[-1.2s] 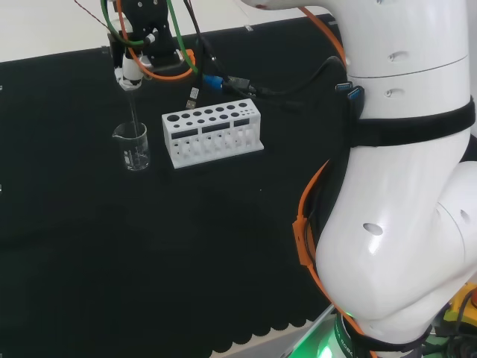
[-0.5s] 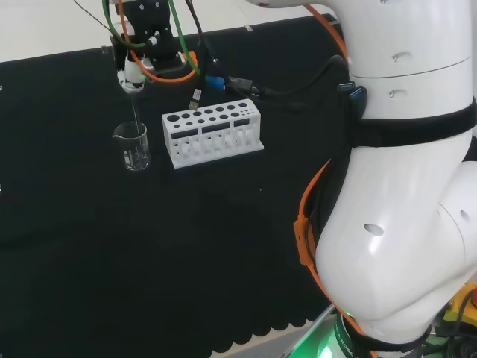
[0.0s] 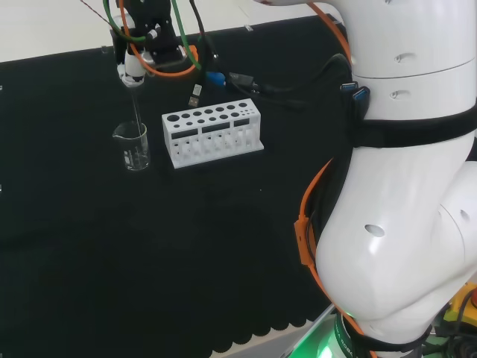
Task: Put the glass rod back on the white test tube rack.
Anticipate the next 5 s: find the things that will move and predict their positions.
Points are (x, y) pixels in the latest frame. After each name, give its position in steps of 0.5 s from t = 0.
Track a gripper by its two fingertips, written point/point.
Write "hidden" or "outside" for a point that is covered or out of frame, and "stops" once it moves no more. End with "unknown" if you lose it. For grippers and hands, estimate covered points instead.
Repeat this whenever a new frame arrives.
clear glass rod: (137, 114) (133, 107) (134, 94) (144, 70) (168, 68) (192, 65) (215, 63) (219, 67) (222, 71) (222, 73) (223, 76)
robot gripper: (134, 84)/(127, 74) (130, 75)/(124, 65) (131, 63)/(124, 53) (142, 39)/(136, 29) (166, 36)/(161, 27) (191, 34)/(186, 24) (216, 31)/(212, 22) (220, 36)/(215, 27) (223, 41)/(218, 32) (224, 44)/(219, 34) (225, 46)/(220, 36)

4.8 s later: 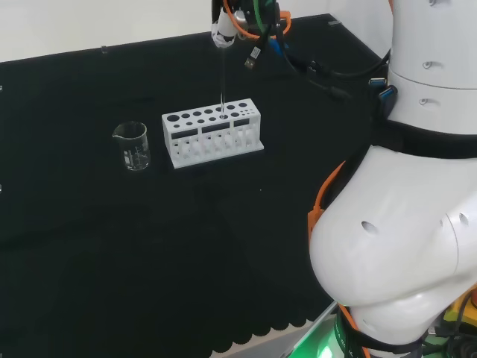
clear glass rod: (223, 74) (224, 79) (222, 91) (220, 99) (219, 102) stops
robot gripper: (224, 44)/(219, 34) (226, 48)/(221, 39) (222, 61)/(217, 51) (219, 70)/(214, 60) (217, 76)/(212, 66) (216, 79)/(210, 70) (215, 81)/(210, 71) (217, 82)/(209, 70) (220, 83)/(208, 67) (224, 83)/(210, 61) (227, 81)/(215, 58)

